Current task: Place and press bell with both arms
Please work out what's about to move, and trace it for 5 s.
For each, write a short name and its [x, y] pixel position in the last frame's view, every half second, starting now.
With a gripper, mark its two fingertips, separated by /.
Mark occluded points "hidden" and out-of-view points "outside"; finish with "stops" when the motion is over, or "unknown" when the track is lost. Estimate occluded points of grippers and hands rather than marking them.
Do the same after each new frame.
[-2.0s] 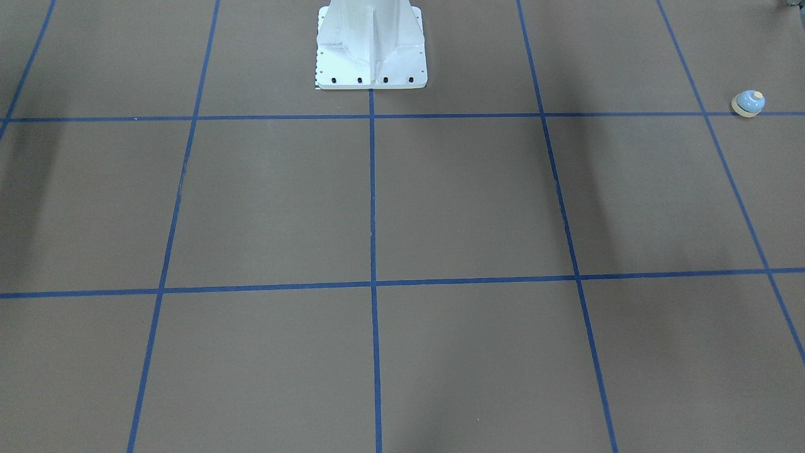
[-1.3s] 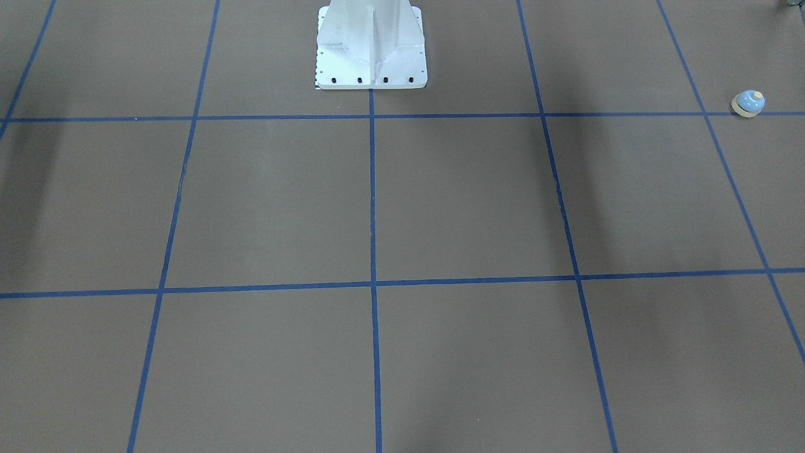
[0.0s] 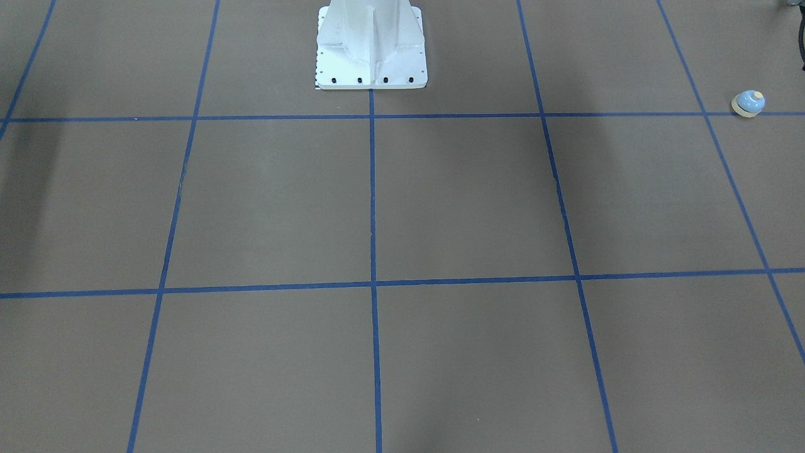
robot's left gripper: outside [781, 55]/[755, 98] [740, 46]/[738, 88] [738, 64]/[750, 99] [742, 78]/[756, 110] [744, 86]/[758, 117] [747, 88]/[762, 119] [752, 91]/[767, 121] [754, 92]/[768, 120] [762, 92]/[771, 113] [792, 92]/[793, 117]

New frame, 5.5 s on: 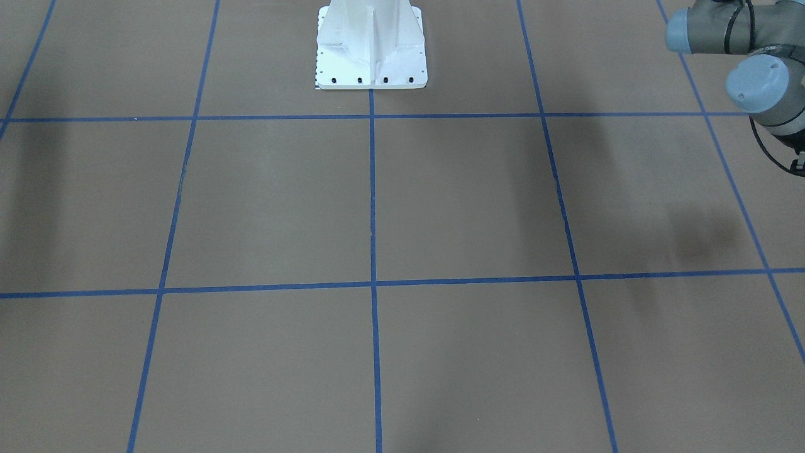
light blue bell: hidden hidden [662, 275] [533, 284] [434, 287] [399, 278] [380, 266] [374, 261] stops
robot's left gripper: outside [801, 223]/[776, 248] [683, 279]/[646, 288] [534, 294]/[496, 291] [444, 301]/[409, 294] [410, 288]/[378, 280] [392, 278]/[363, 269] [383, 271]/[352, 262] [388, 271]/[344, 257] [434, 315]/[385, 301] [566, 336]/[514, 323]
robot's right gripper: outside outside outside outside outside outside outside outside outside outside [108, 244]/[46, 249]

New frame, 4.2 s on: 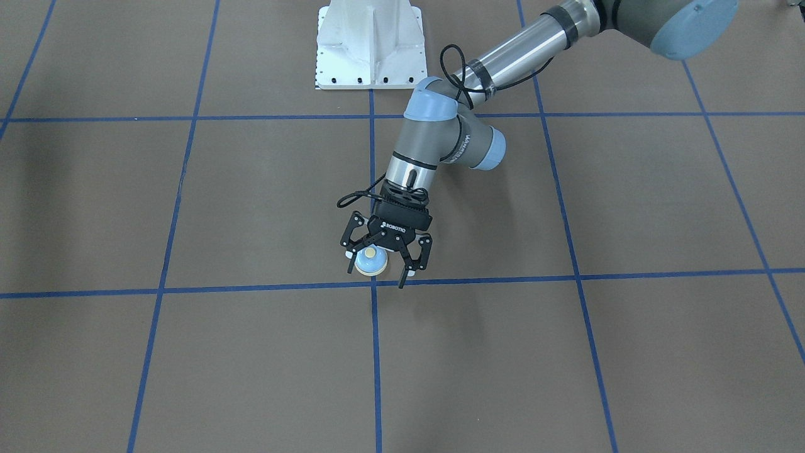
robot's left gripper: [398, 286]/[352, 272] [490, 334]/[439, 321] [618, 320]/[566, 308] [689, 277]/[638, 265] [748, 241]/[697, 228] [766, 224]/[715, 211] [769, 220]/[718, 207] [770, 218]/[719, 205] stops
robot's right gripper: outside outside [197, 257]/[145, 258] [286, 240]/[281, 240] [347, 240]/[347, 240] [369, 251]/[369, 251] stops

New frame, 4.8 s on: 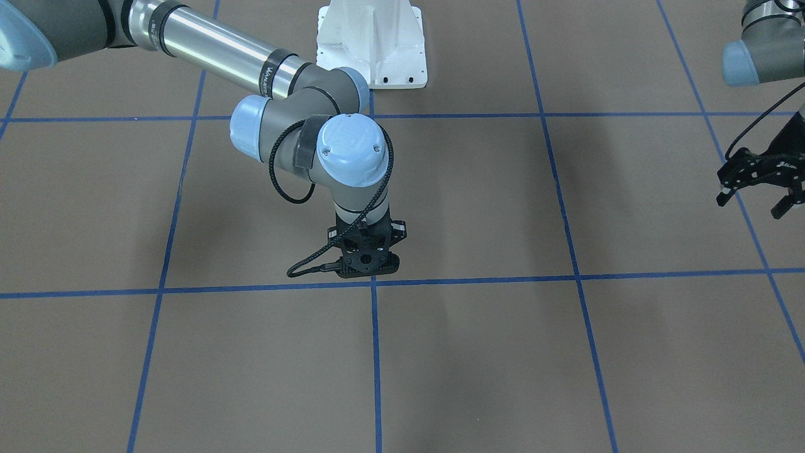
robot's left gripper: [771, 216]/[720, 204] [797, 205]/[746, 193] outside outside outside outside outside stops
robot's right gripper: [371, 255]/[371, 255] [337, 241]/[318, 242] [204, 225]/[145, 233] [17, 210]/outside outside outside outside outside stops

